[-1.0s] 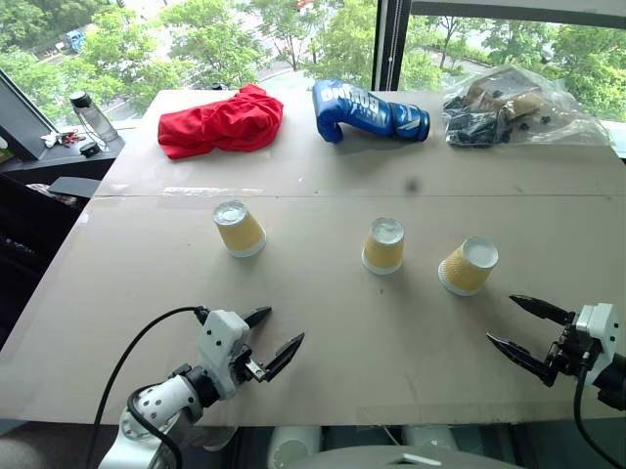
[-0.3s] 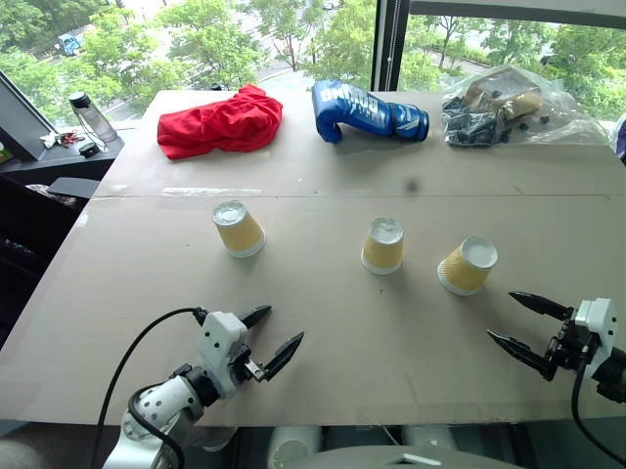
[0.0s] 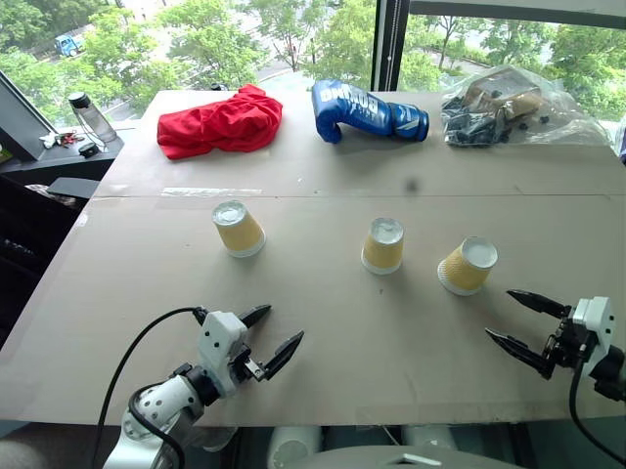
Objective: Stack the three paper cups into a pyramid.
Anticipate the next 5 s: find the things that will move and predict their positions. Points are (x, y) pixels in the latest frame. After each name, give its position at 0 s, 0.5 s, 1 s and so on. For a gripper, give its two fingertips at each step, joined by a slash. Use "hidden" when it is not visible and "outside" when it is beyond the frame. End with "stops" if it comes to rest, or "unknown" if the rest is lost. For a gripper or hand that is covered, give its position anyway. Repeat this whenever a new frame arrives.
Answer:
yellow paper cup: (467, 266) (467, 266) (467, 266) (467, 266) (464, 266) (441, 257) (420, 248) (425, 248) stops
yellow paper cup: (239, 230) (239, 230) (239, 230) (239, 230) (234, 230) (233, 230) (233, 229) (236, 227) (236, 227) (236, 221) (263, 200)
left gripper: (272, 305)/(304, 330) (273, 290)/(303, 317) (277, 287)/(306, 316) (287, 282)/(311, 319) (290, 269)/(304, 316) (291, 264)/(304, 314) (283, 255)/(302, 299) (236, 227)/(280, 247) (198, 206)/(250, 216) (207, 196)/(251, 204) (246, 174)/(276, 185)
right gripper: (506, 291)/(484, 328) (494, 268)/(469, 302) (498, 267)/(469, 298) (490, 243)/(461, 273) (476, 238)/(453, 261) (450, 228)/(428, 252) (431, 219)/(409, 247) (452, 225)/(433, 268) (459, 257)/(453, 314) (465, 242)/(452, 296) (473, 233)/(456, 287)

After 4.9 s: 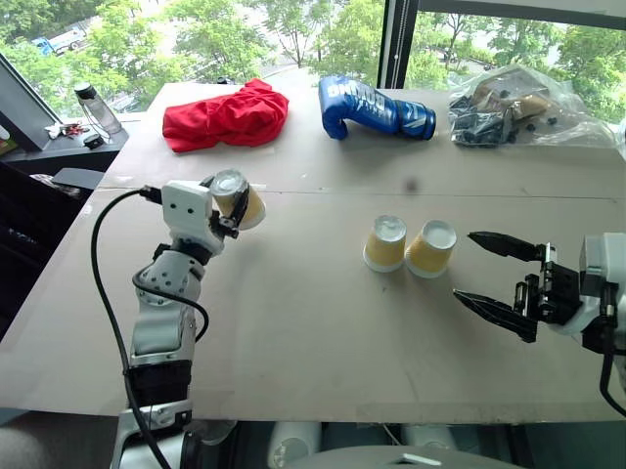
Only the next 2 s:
yellow paper cup: (238, 200) (366, 199) (422, 204) (419, 211) (416, 213)
left gripper: (215, 176)/(248, 185) (368, 164)/(385, 187) (434, 166)/(443, 197) (436, 159)/(444, 197) (443, 98)/(458, 157)
right gripper: (467, 234)/(452, 289) (497, 226)/(474, 276) (518, 227)/(490, 274) (522, 233)/(493, 277) (524, 240)/(497, 285)

